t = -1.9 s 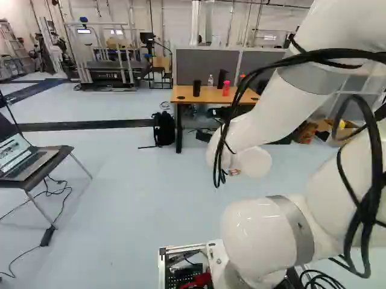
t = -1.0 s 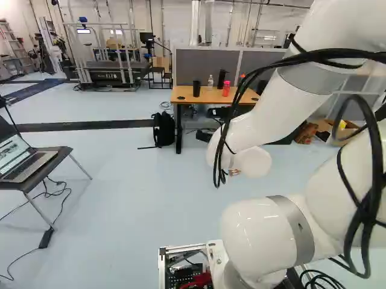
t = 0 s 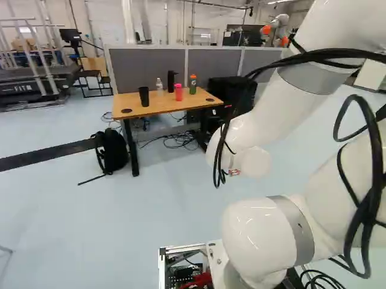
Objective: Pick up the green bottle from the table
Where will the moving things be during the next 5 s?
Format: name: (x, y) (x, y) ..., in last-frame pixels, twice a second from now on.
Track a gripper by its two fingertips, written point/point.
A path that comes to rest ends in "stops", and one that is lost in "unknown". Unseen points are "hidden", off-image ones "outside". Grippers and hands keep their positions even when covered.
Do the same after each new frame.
green bottle with orange cap: (193, 84) (169, 87) (160, 92) (164, 96) (176, 100) (186, 104) (187, 111) (187, 114) stops
robot's right gripper: (198, 130)/(224, 129) (198, 130)/(224, 129) (198, 130)/(224, 129) (198, 130)/(224, 129) (198, 130)/(224, 129) (198, 130)/(224, 129) (198, 130)/(224, 129) (198, 129)/(224, 129) (197, 126)/(222, 125) (192, 122)/(216, 120) (189, 118)/(211, 115)

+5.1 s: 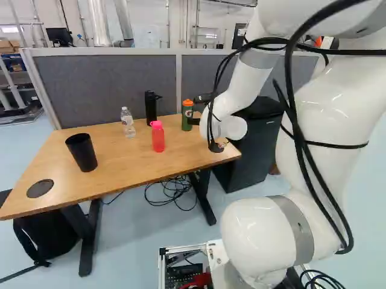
green bottle with orange cap: (188, 115) (188, 115) (188, 115) (188, 115) (189, 115) (190, 114) (191, 112) (196, 108) (200, 108) (202, 112) (204, 116)
robot's right gripper: (188, 118)/(210, 114) (184, 116)/(204, 111) (180, 114)/(199, 108) (179, 112)/(197, 105) (180, 109)/(191, 105) (181, 109)/(190, 105) (182, 105)/(192, 102) (188, 100)/(199, 99) (192, 99)/(203, 98) (193, 103)/(205, 101) (194, 105)/(206, 104)

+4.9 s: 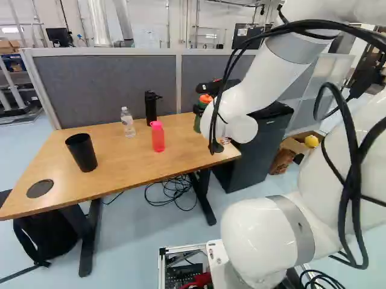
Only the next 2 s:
green bottle with orange cap: (203, 115) (206, 120) (208, 128) (211, 136) (212, 140)
robot's right gripper: (194, 104)/(206, 103) (196, 110)/(208, 108) (201, 121)/(213, 120) (204, 128)/(216, 127) unknown

